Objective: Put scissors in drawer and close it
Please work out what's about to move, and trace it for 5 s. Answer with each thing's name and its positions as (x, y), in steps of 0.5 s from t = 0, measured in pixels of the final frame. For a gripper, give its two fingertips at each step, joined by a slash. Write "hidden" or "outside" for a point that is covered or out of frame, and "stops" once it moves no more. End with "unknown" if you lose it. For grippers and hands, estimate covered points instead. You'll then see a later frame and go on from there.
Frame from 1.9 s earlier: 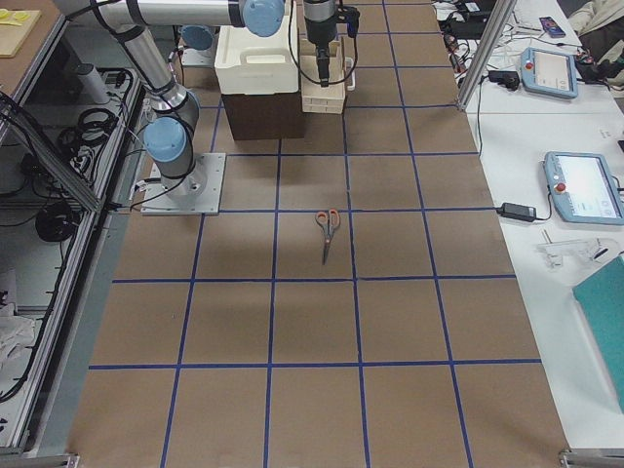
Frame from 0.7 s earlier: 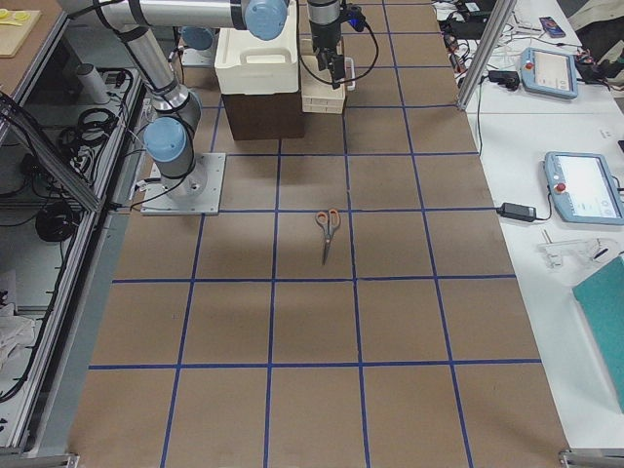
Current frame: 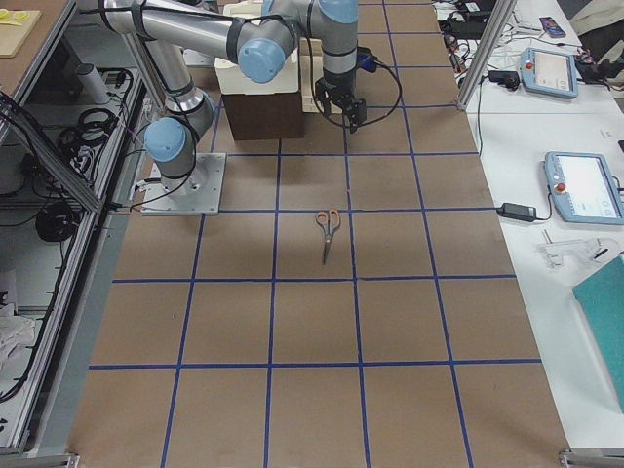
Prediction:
orange-handled scissors: (327, 232) (327, 232) (327, 232) (327, 232) (327, 232) (327, 232) (326, 233) (325, 234) (328, 229) (351, 202) (373, 174)
robot's right gripper: (329, 115)/(353, 130) (337, 168)/(365, 180) (335, 208)/(364, 217) (331, 230)/(359, 238) (324, 231)/(352, 237) (315, 229)/(341, 236) (312, 231)/(337, 237) (316, 236)/(329, 238) (320, 238)/(328, 239) (337, 229)/(345, 230) (369, 189)/(378, 188)

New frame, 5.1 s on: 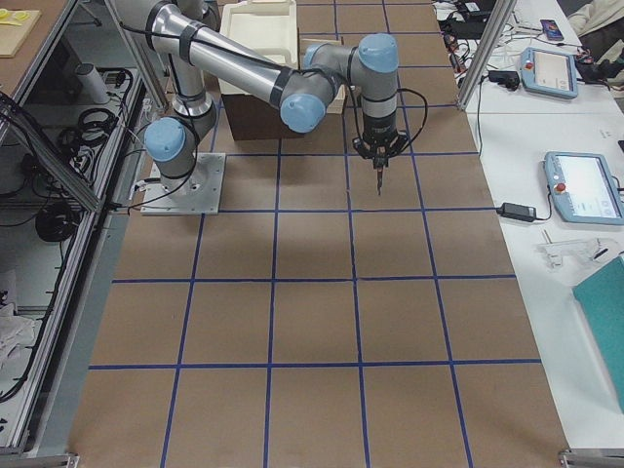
orange-handled scissors: (379, 166) (361, 124) (343, 82) (331, 63) (325, 66) (322, 70) (322, 73) stops
robot's left gripper: outside outside outside outside outside outside outside outside outside (356, 24)/(363, 36) (363, 53)/(371, 66)
robot's right gripper: (375, 171)/(385, 170) (367, 107)/(376, 105) (342, 69)/(350, 68) (326, 62)/(334, 62) (320, 66)/(328, 67) (319, 71)/(326, 71) (317, 71)/(328, 71) (317, 60)/(342, 62) (336, 61)/(358, 70) (348, 64)/(358, 81) (346, 73)/(350, 92)

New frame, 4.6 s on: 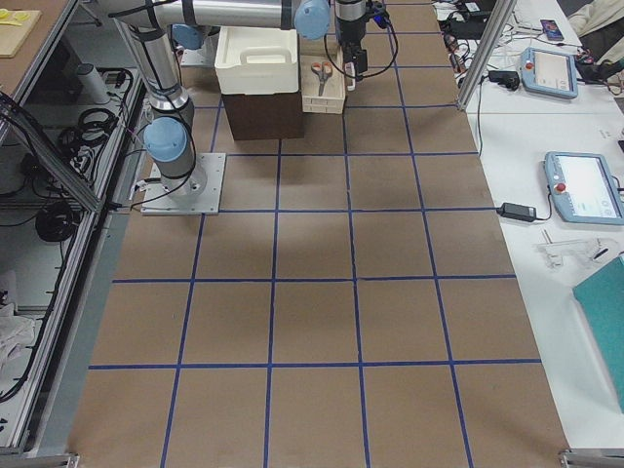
wooden drawer with white handle: (324, 76) (324, 76) (320, 76) (309, 75) (298, 74) (286, 73) stops
robot's left gripper: (358, 32)/(365, 44) (364, 56)/(372, 69) (363, 68)/(369, 82) (348, 69)/(353, 84) (326, 70)/(329, 85) (308, 66)/(308, 81) (318, 67)/(319, 81) (339, 56)/(340, 69) (335, 7)/(337, 19) outside outside
robot's right gripper: (349, 66)/(357, 84) (344, 72)/(348, 91) (338, 68)/(341, 88) stops

